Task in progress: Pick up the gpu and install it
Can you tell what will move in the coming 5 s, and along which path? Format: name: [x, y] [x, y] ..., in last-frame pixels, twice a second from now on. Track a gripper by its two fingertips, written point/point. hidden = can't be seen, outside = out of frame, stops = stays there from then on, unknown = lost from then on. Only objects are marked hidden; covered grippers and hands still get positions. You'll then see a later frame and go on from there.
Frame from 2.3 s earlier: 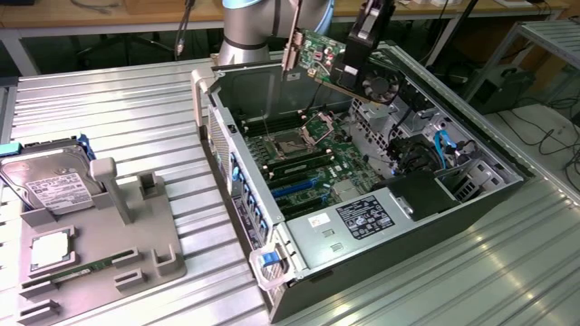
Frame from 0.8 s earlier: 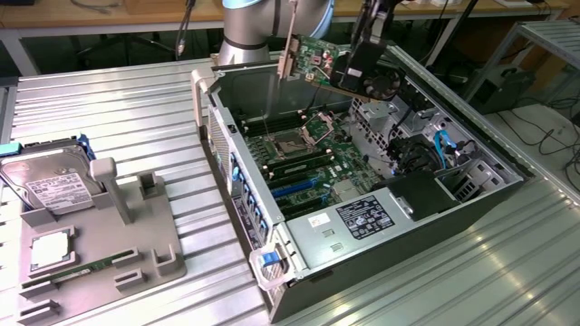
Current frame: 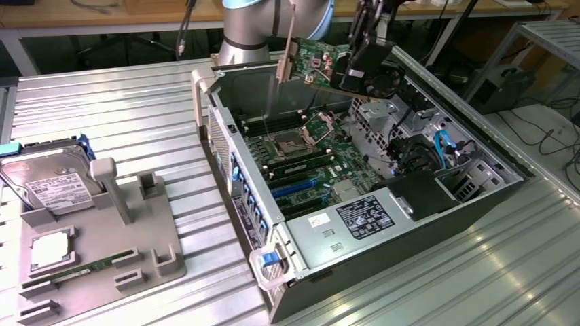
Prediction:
green graphics card with fan: [342, 69] [341, 69] [340, 70] [339, 70] [339, 71] [339, 71] [338, 72] [338, 73] [338, 75] [338, 77] [337, 80]
gripper: [348, 80]/[349, 87] [348, 80]/[349, 88] [347, 80]/[350, 88] [347, 80]/[350, 88] [347, 81]/[351, 89] [346, 81]/[352, 89] [346, 81]/[352, 90] [346, 82]/[352, 90] [345, 83]/[353, 91] [344, 87]/[352, 95] [344, 90]/[351, 98]

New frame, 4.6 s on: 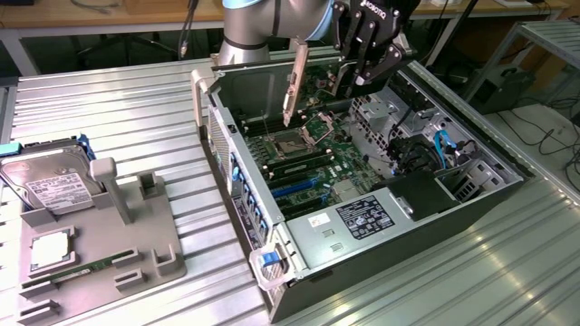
green graphics card with fan: [338, 78] [337, 81] [336, 84] [335, 87] [334, 90] [332, 94] [329, 100] [328, 103] stops
gripper: [344, 88]/[351, 96] [344, 91]/[351, 99] [343, 93]/[350, 101] [343, 96]/[350, 104] [342, 97]/[349, 105] [341, 101]/[348, 108] [339, 106]/[346, 113] [337, 109]/[344, 117] stops

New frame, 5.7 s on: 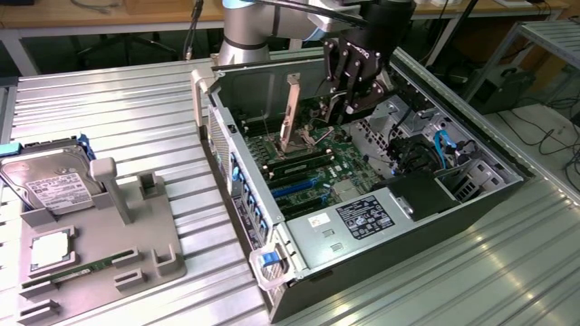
green graphics card with fan: [326, 108] [326, 110] [326, 110] [325, 111] [324, 112] [323, 116] [320, 123] [309, 141] [295, 161] [289, 169] [287, 172]
gripper: [336, 113]/[343, 121] [336, 115]/[343, 122] [336, 116]/[342, 123] [335, 117]/[342, 124] [335, 118]/[341, 125] [335, 119]/[341, 126] [331, 129]/[338, 136] [320, 144]/[325, 152] [304, 168]/[309, 175] [299, 174]/[304, 182] [297, 176]/[301, 184]

